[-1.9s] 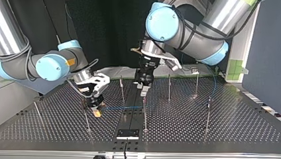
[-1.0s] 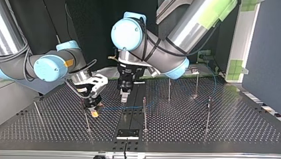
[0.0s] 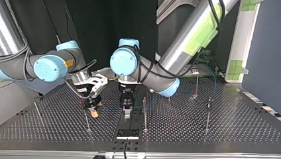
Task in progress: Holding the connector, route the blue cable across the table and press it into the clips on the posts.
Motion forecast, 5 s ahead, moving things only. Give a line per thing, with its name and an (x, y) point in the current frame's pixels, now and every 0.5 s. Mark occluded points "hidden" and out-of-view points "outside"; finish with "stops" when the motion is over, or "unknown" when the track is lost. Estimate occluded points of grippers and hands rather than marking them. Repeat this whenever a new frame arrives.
blue cable with connector: (171, 88) (171, 88) (171, 88) (171, 87) (171, 86) (170, 84) (170, 83) (169, 82) stops
robot's left gripper: (126, 114) (128, 117) (130, 114) (132, 102) (132, 91) (132, 86) (131, 80) (130, 79) (130, 76) (131, 77) (129, 79)
robot's right gripper: (98, 110) (98, 110) (98, 110) (100, 107) (101, 98) (103, 88) (105, 79) (102, 73) (102, 72) (100, 72) (99, 75)

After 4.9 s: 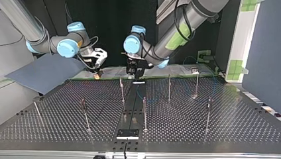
robot's left gripper: (130, 78) (132, 86) (134, 95) (136, 92) (132, 84) (127, 79) (118, 75) (113, 75) (110, 79) (110, 79) (107, 82)
robot's right gripper: (99, 74) (98, 77) (93, 84) (92, 86) (93, 87) (95, 89) (95, 88) (95, 83) (90, 86) stops

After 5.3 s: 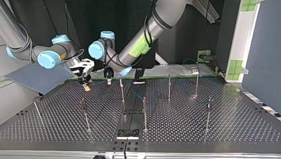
blue cable with connector: (162, 84) (162, 84) (159, 85) (155, 86) (151, 87) (149, 88) (147, 89) (146, 90) stops
robot's left gripper: (109, 81) (110, 82) (108, 85) (103, 87) (96, 88) (97, 96) (99, 104) (102, 110) (101, 107) (102, 103) (96, 96)
robot's right gripper: (90, 86) (90, 86) (85, 91) (75, 98) (69, 99) (65, 103) (65, 104) (60, 104) stops

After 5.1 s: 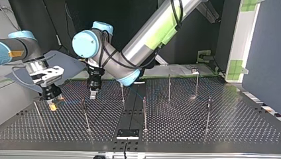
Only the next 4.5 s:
robot's left gripper: (92, 95) (90, 94) (96, 95) (106, 84) (115, 69) (122, 56) (128, 49) (135, 41) (140, 37) (140, 37)
robot's right gripper: (59, 104) (60, 104) (62, 104) (65, 103) (65, 104) (62, 104) (60, 104) (59, 104) (54, 104) (54, 104)

